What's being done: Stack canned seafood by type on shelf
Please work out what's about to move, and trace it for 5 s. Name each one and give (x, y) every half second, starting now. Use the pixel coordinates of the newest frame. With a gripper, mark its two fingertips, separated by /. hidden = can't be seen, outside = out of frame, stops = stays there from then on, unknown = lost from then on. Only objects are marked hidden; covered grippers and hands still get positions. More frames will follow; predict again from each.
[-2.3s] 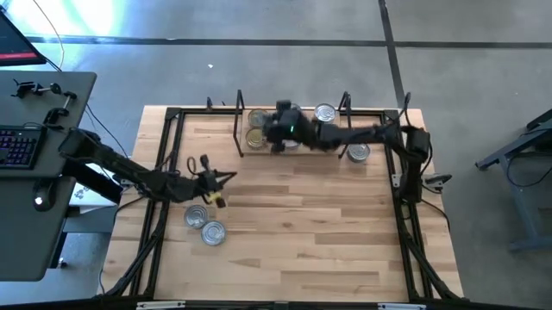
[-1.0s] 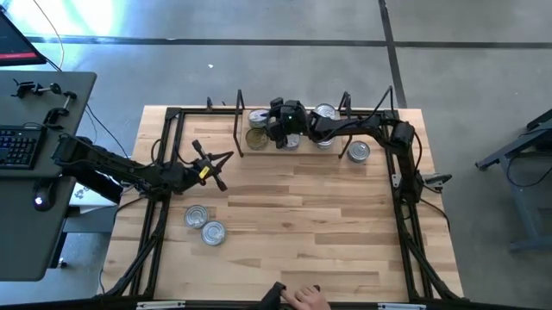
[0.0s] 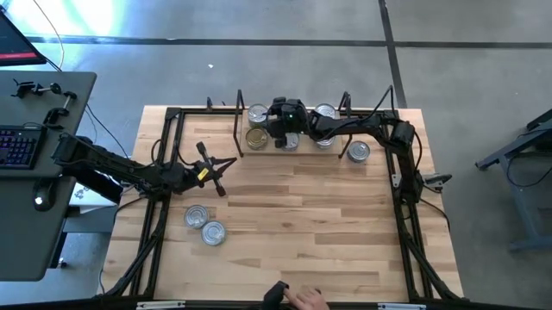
robot's left gripper: (237, 159)/(237, 159) (237, 160)/(237, 160) (237, 162)/(237, 162) (241, 174)/(241, 174) (241, 176)/(241, 176) (241, 186)/(241, 186) (241, 191)/(241, 191) (241, 194)/(241, 194) stops
robot's right gripper: (264, 127)/(263, 116) (262, 115)/(265, 103) (296, 159)/(298, 146) (311, 213)/(313, 202) (359, 183)/(363, 175) (363, 158)/(363, 157) (361, 153)/(361, 153) (354, 163)/(354, 163) (340, 196)/(340, 196) (354, 171)/(354, 171) (318, 182)/(318, 182)

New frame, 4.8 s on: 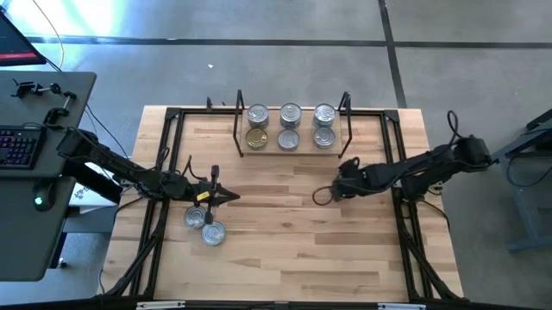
silver seafood can: hidden (311, 189) (311, 191) (311, 191) (309, 193) (306, 195) (302, 194) (302, 195) (309, 195) (302, 190) (297, 180)
robot's left gripper: (240, 197)/(240, 197) (241, 196)/(241, 196) (278, 192)/(278, 195) (305, 195)/(300, 201) (303, 199)/(303, 200) (300, 202)/(300, 202) (298, 201)/(298, 201) (299, 201)/(295, 206) (296, 200)/(294, 202) (293, 196)/(293, 196) (293, 180)/(293, 180)
robot's right gripper: (347, 181)/(347, 181) (304, 180)/(304, 180) (314, 195)/(314, 195) (321, 198)/(321, 198) (319, 201)/(319, 201) stops

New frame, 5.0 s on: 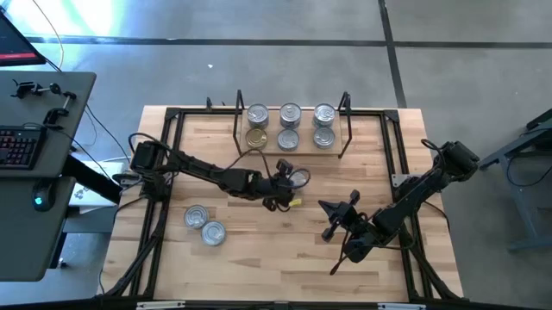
silver seafood can: (297, 180) (295, 182) (294, 183) (294, 183) (294, 182) (294, 182) (293, 184) (291, 181) (289, 162) (289, 143) (289, 138)
robot's left gripper: (293, 182)/(293, 182) (288, 190)/(288, 190) (296, 199)/(291, 205) (297, 202)/(294, 207) (298, 197)/(298, 200) (291, 185)/(287, 194) (289, 194)/(289, 194) (290, 198)/(290, 198) (290, 182)/(290, 182) (293, 152)/(293, 152) (292, 146)/(292, 146)

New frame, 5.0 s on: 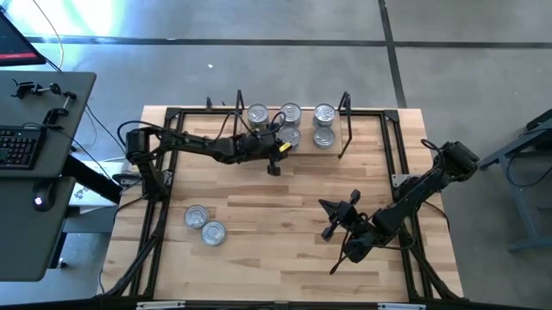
silver seafood can: (197, 217) (197, 217) (197, 217) (197, 217) (197, 217) (197, 218) (199, 219) (200, 220) (223, 219) (254, 217) (271, 216)
silver seafood can: (214, 233) (214, 233) (214, 233) (214, 233) (214, 233) (220, 228) (230, 219) (241, 210) (252, 203) (260, 197) (263, 195)
robot's left gripper: (292, 146)/(292, 146) (292, 144)/(292, 146) (291, 138)/(292, 143) (289, 156)/(288, 162) (254, 192)/(254, 198) (205, 235)/(205, 240) (245, 226)/(244, 228) (193, 214)/(194, 215) (221, 215)/(221, 216) (266, 216)/(266, 216) (276, 216)/(276, 216)
robot's right gripper: (319, 201)/(319, 201) (319, 201)/(319, 201) (319, 201)/(319, 201) (319, 201)/(319, 201) (319, 201)/(319, 201) (318, 194)/(318, 194) stops

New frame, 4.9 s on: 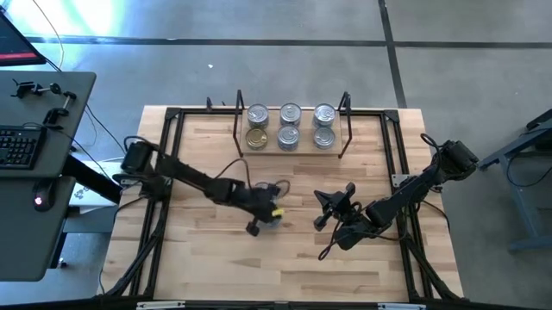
silver seafood can: (270, 216) (275, 217) (298, 217) (298, 217) (298, 217) (298, 212) (299, 208) stops
robot's left gripper: (282, 218)/(282, 218) (262, 214)/(262, 214) (281, 217)/(281, 217) (288, 218)/(282, 226) (282, 205)/(279, 214) (260, 197)/(260, 205) (247, 194)/(248, 202) (248, 194)/(248, 202) (248, 194)/(248, 202) (248, 194)/(249, 202) (252, 197)/(252, 205)
robot's right gripper: (314, 192)/(315, 192) (314, 192)/(314, 192) (313, 193)/(313, 193) (310, 198)/(310, 198) (298, 230)/(297, 220) (298, 225)/(298, 220) (300, 218)/(300, 218) (298, 213)/(298, 213) (302, 213)/(302, 213) (292, 216)/(293, 209) (297, 209)/(297, 209)

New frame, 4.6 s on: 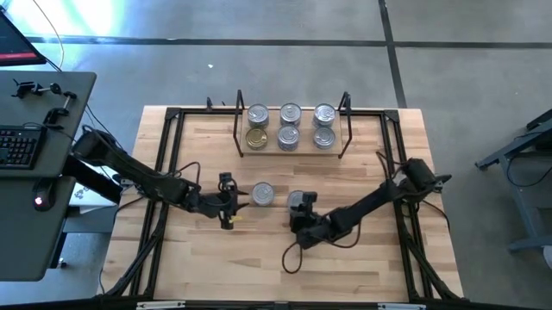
silver seafood can: (298, 202) (300, 204) (303, 204) (307, 195) (312, 182) (317, 155) (321, 133) (325, 133) stops
robot's right gripper: (291, 214)/(292, 208) (298, 211)/(298, 211) (299, 213)/(299, 213) (300, 205)/(300, 205) (307, 192)/(307, 192) (309, 159)/(309, 159) (320, 143)/(320, 143) (323, 142)/(323, 142) (318, 138)/(319, 135) (300, 170)/(303, 164) (303, 207)/(305, 200)

